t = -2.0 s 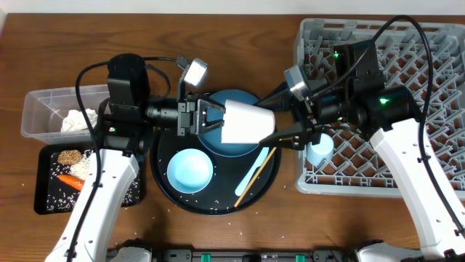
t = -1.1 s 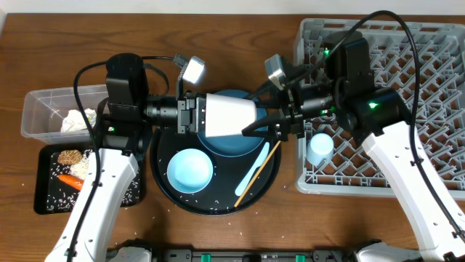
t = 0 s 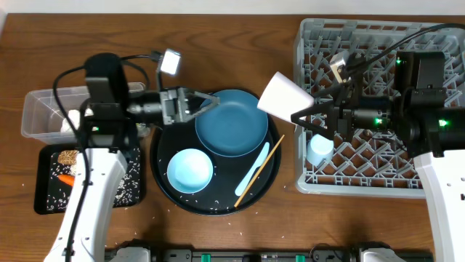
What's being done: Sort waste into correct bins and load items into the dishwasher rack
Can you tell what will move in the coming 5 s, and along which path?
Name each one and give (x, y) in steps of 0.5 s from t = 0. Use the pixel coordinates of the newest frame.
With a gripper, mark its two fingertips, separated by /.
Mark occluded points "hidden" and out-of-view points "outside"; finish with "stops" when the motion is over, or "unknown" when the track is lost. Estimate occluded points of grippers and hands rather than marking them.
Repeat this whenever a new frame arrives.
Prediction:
pink cup: (285, 99) (282, 104) (281, 107) (279, 108) (277, 109) (280, 106) (311, 103) (385, 132) (397, 149) (391, 154) (389, 150)
left gripper: (219, 98)/(219, 102) (246, 107)/(246, 111) (250, 101)/(250, 105) (251, 101)/(251, 106) (253, 108)/(253, 114) (252, 112)/(252, 119) (237, 112)/(237, 116) (218, 133)/(218, 137) (210, 137)/(210, 141) stops
right gripper: (300, 98)/(291, 118) (299, 102)/(289, 122) (298, 106)/(288, 126) (296, 106)/(286, 127) (293, 105)/(285, 126) (297, 99)/(288, 120) (326, 97)/(315, 114) (389, 121)/(384, 135) (397, 133)/(395, 144) (391, 134)/(391, 144) (390, 131)/(391, 140)

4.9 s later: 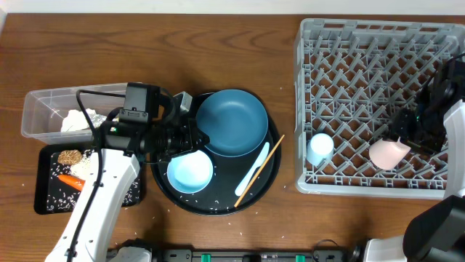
pink cup: (389, 154) (392, 142) (387, 145) stops
small light blue bowl: (190, 170) (190, 170) (190, 170) (190, 170) (190, 170) (190, 170) (190, 170) (190, 170) (190, 174) (192, 175) (202, 168)
left gripper: (209, 138)/(209, 142) (209, 138)/(209, 143) (209, 139)/(208, 143) (211, 138)/(210, 143) (214, 137)/(214, 142) (207, 136)/(206, 143) (177, 151)/(171, 164) (177, 167)/(167, 175) (178, 173)/(168, 180) (180, 178)/(170, 183) (187, 174)/(179, 179)
right gripper: (389, 134)/(392, 143) (393, 122)/(390, 132) (387, 127)/(389, 136) (383, 128)/(390, 138) (377, 129)/(392, 140) (369, 115)/(388, 125) (308, 118)/(309, 131) (269, 136)/(266, 154) (265, 136)/(264, 154) (257, 138)/(258, 155) (232, 146)/(238, 160)

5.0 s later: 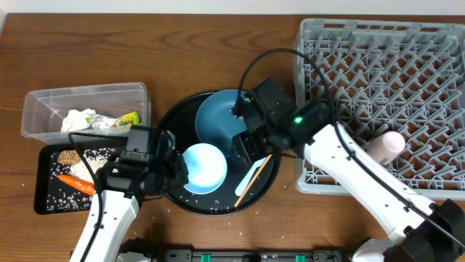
small light blue bowl: (202, 168) (216, 170) (217, 170) (229, 154) (266, 135) hidden hidden hidden hidden hidden hidden
left gripper: (187, 174)/(179, 179) (201, 173)/(194, 178) (201, 173)/(194, 178) (211, 154)/(204, 164) (224, 123)/(218, 143) (215, 120)/(212, 142) stops
right gripper: (232, 146)/(238, 160) (219, 156)/(231, 170) (219, 158)/(232, 170) (236, 147)/(247, 154) (296, 127)/(305, 135) (391, 109)/(396, 120) (425, 91)/(430, 103) (418, 85)/(424, 97) (412, 87)/(419, 99) (406, 89)/(413, 100) (402, 93)/(410, 104)

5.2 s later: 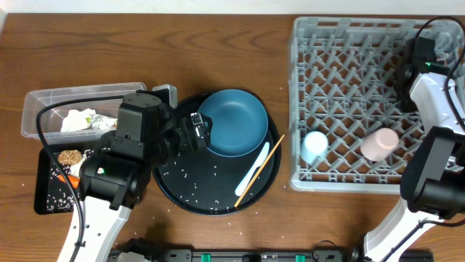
right gripper: (402, 95)/(410, 106) (373, 81)/(378, 99) (329, 84)/(333, 103) (260, 109)/(269, 125) (270, 119)/(279, 134) (268, 122)/(278, 138) (274, 133)/(282, 146) (272, 130)/(281, 143) (266, 120)/(274, 133) (256, 106)/(264, 119) (254, 108)/(262, 119)

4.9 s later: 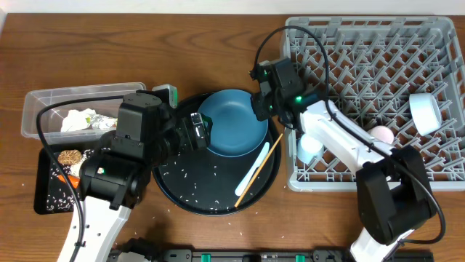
dark blue plate: (232, 123) (232, 123) (229, 122) (237, 100) (341, 68) (418, 42) (400, 41) (401, 41) (406, 44) (397, 46) (391, 46)
right gripper: (254, 106)/(262, 119) (254, 113)/(262, 120) (254, 111)/(263, 119) (272, 98)/(280, 104) (362, 64)/(369, 70) (428, 35)/(436, 40) (414, 27)/(423, 33) (416, 26)/(426, 33) (414, 25)/(423, 32) (400, 24)/(409, 30) (393, 22)/(402, 29)

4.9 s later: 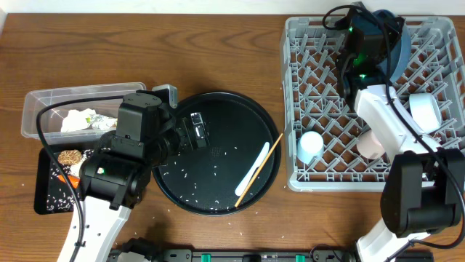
dark blue plate: (386, 47) (412, 44) (409, 58) (389, 72) (369, 86) (365, 89) stops
right gripper: (389, 23)/(398, 30) (408, 18)/(418, 24) (403, 29)/(413, 34) (375, 19)/(391, 19) (347, 8)/(368, 4) (330, 42)/(343, 53) (303, 90)/(308, 113) (249, 142)/(257, 157) (237, 169)/(253, 183) (241, 176)/(256, 185) (247, 180)/(259, 186)

